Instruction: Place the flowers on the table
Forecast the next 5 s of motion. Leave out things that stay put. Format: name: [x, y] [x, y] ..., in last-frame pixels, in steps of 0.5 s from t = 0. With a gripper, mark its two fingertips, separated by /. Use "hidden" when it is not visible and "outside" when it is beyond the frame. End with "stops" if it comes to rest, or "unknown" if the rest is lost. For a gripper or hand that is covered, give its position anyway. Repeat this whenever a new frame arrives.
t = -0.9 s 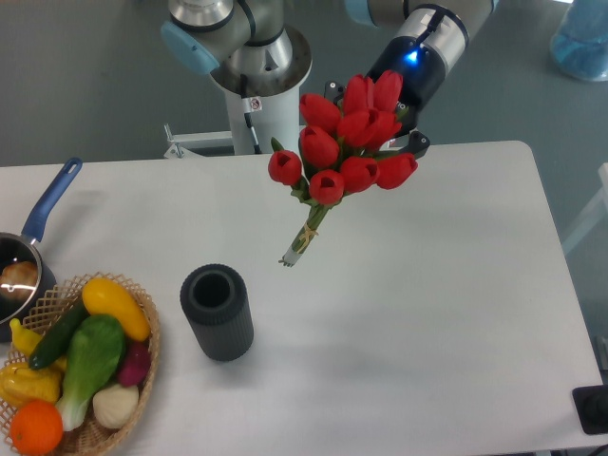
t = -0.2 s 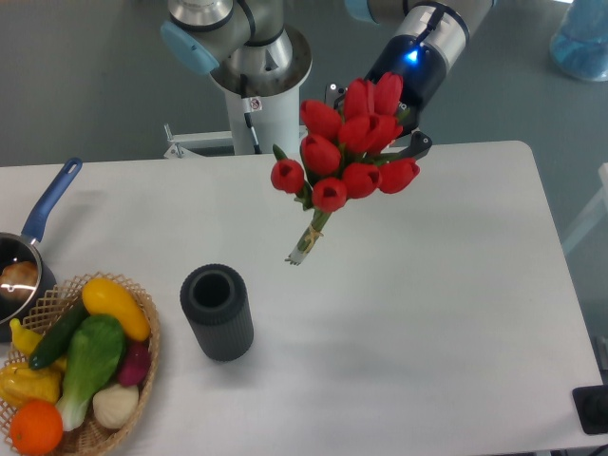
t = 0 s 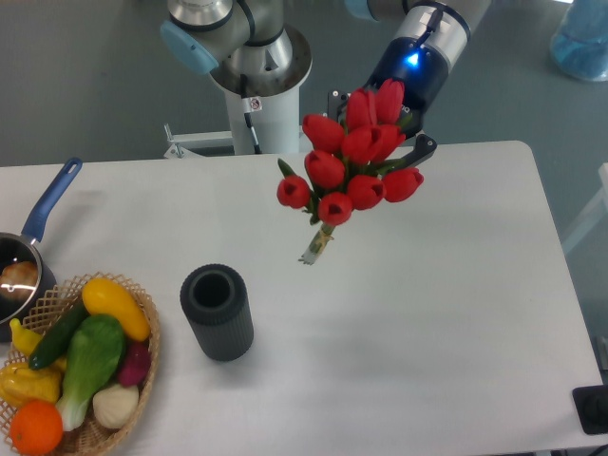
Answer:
red tulip bouquet: [350, 164] [381, 211] [399, 249] [398, 273] [390, 290] [381, 303] [377, 308] [381, 316] [389, 324] stops
gripper: [353, 200]/[328, 186] [400, 219]/[375, 211] [415, 242]/[392, 238] [419, 251]/[399, 247] [409, 271]/[390, 266] [400, 287]/[381, 282] [395, 293]/[376, 287] [396, 301]/[377, 294] [409, 305]/[370, 291] [414, 306]/[367, 288] [420, 291]/[370, 275]

